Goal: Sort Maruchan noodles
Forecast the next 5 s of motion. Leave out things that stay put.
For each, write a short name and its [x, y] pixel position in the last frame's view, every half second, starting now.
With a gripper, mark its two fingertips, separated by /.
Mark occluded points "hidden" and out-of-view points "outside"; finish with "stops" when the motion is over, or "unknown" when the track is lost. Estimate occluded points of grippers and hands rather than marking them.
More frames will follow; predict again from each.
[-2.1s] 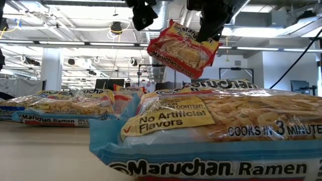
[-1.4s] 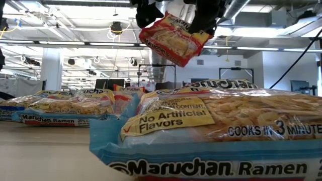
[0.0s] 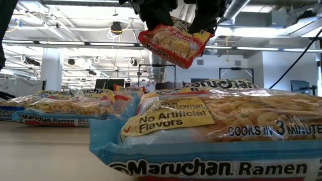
red Maruchan ramen packet: [175, 42] [169, 49] [154, 43] [144, 45] [138, 64] [131, 80] [131, 90] [129, 97] [129, 98] stops
robot's left gripper: [172, 29]/[172, 27] [165, 33]/[165, 33] [153, 22]/[153, 22] [141, 31]/[141, 31] [131, 58]/[131, 58] [124, 70]/[124, 70] [126, 82]/[126, 82] [124, 87]/[124, 87] [123, 88]/[126, 87] [120, 84]/[125, 82] [121, 60]/[125, 53]
robot's right gripper: [190, 33]/[190, 34] [191, 26]/[190, 35] outside/[194, 6] outside outside/[218, 6] outside/[218, 4] outside/[219, 4] outside/[219, 4] outside/[219, 4] outside/[219, 4] outside/[230, 8]

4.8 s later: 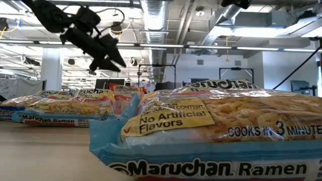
light blue Maruchan ramen packet: [231, 135] [231, 135] [231, 135] [231, 135] [231, 135] [231, 135] [233, 134] [241, 130] [234, 119] [219, 105] [203, 92]
robot's left gripper: [121, 70]/[125, 66] [124, 47]/[128, 38] [131, 33]/[131, 20] [127, 13]/outside [125, 9]/outside [125, 8]/outside [125, 9]/outside [125, 11]/outside [125, 12]/outside [126, 15]/outside [128, 18]/outside
robot's right gripper: outside/[223, 6] outside/[240, 5] outside outside outside/[218, 22] [228, 42]/[207, 65] [220, 57]/[203, 79] [227, 102]/[212, 112] [224, 116]/[221, 117] [216, 100]/[216, 100] [196, 69]/[196, 69]

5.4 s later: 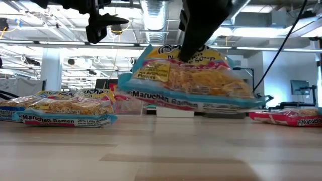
light blue Maruchan ramen packet: [190, 80] [180, 80] [179, 70] [177, 62] [169, 57] [160, 48] [156, 42] [152, 37] [151, 36] [152, 38] [157, 43]
robot's left gripper: [129, 20]/[129, 1] [132, 31]/[134, 16] [138, 47]/[140, 34] [142, 47]/[143, 32] [141, 47]/[142, 33] [142, 46]/[142, 33] [141, 47]/[142, 34] [142, 41]/[141, 26] [143, 34]/[143, 28] [143, 33]/[143, 30] [145, 43]/[145, 42]
robot's right gripper: [184, 61]/[184, 61] [179, 70]/[179, 70] [181, 55]/[181, 55] [176, 50]/[176, 51] [167, 43]/[167, 43] [160, 37]/[160, 37] [158, 31]/[158, 31] [152, 26]/[152, 26] [152, 26]/[152, 26] [152, 24]/[154, 26] [162, 8]/[163, 12]

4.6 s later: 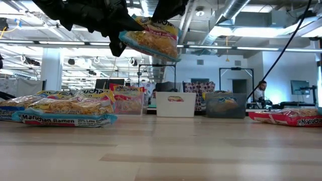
light blue Maruchan ramen packet: [152, 38] [159, 44] [165, 50] [171, 58] [171, 74] [171, 87] [171, 90] [171, 96] stops
robot's left gripper: [144, 33]/[143, 30] [144, 45]/[144, 44] [149, 45]/[149, 44] [167, 54]/[167, 53] [167, 74]/[167, 74] [166, 84]/[166, 84] [166, 85]/[166, 84] [164, 88]/[167, 84] [163, 79]/[165, 74] [150, 65]/[153, 59] [127, 45]/[128, 37]
robot's right gripper: [154, 20]/[155, 24] [165, 9]/[165, 12] [183, 21]/[185, 24] [195, 17]/[196, 20] outside/[209, 4] outside/[211, 3] outside/[211, 3] outside/[211, 3] [212, 0]/[213, 4] [219, 4]/[219, 8] [235, 9]/[234, 14]

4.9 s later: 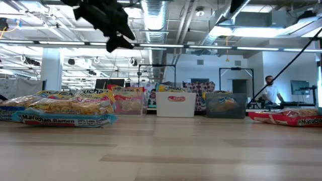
dark blue Maruchan ramen packet: [33, 106] [33, 106] [33, 106] [33, 106] [33, 106] [33, 106] [33, 106] [34, 105] [36, 104] [68, 101] [70, 102]
robot's left gripper: [133, 47]/[135, 39] [105, 43]/[105, 33] [85, 54]/[85, 44] [79, 71]/[77, 62] [68, 88]/[63, 80] [54, 99]/[48, 91] [48, 104]/[43, 96] [57, 104]/[53, 99] [55, 102]/[55, 102] [70, 85]/[70, 85] [71, 87]/[71, 87]
robot's right gripper: [232, 8]/[231, 13] [243, 10]/[241, 16] [252, 5]/[246, 13] [251, 1]/[245, 11] [249, 2]/[243, 11] [248, 1]/[242, 11] [247, 0]/[241, 10] [247, 0]/[241, 10] outside/[239, 9] [237, 6]/[234, 15] [230, 5]/[229, 14]

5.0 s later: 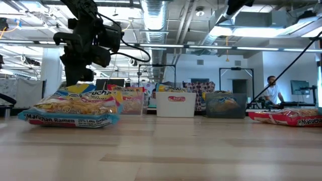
light blue Maruchan ramen packet: [74, 110] [75, 110] [76, 110] [76, 110] [76, 110] [75, 110] [74, 110] [75, 111] [79, 112] [82, 113] [82, 113]
dark blue Maruchan ramen packet: [70, 102] [73, 103] [76, 103] [78, 104] [78, 105] [75, 106] [62, 105] [71, 102] [100, 99] [118, 98] [120, 98]
robot's left gripper: [71, 87]/[71, 87] [72, 86]/[72, 86] [74, 88]/[74, 88] [77, 88]/[75, 83] [89, 91]/[84, 87] [74, 104]/[69, 97] [63, 102]/[62, 101] [63, 96]/[63, 96] [105, 80]/[105, 80] [115, 86]/[115, 86] [119, 87]/[119, 87]
robot's right gripper: [230, 5]/[229, 14] [209, 19]/[210, 28] [200, 31]/[202, 38] [205, 30]/[206, 37] [205, 30]/[206, 37] [206, 29]/[207, 37] [207, 30]/[208, 38] [209, 33]/[210, 38] [218, 38]/[218, 42] [227, 42]/[227, 45] [221, 45]/[222, 48]

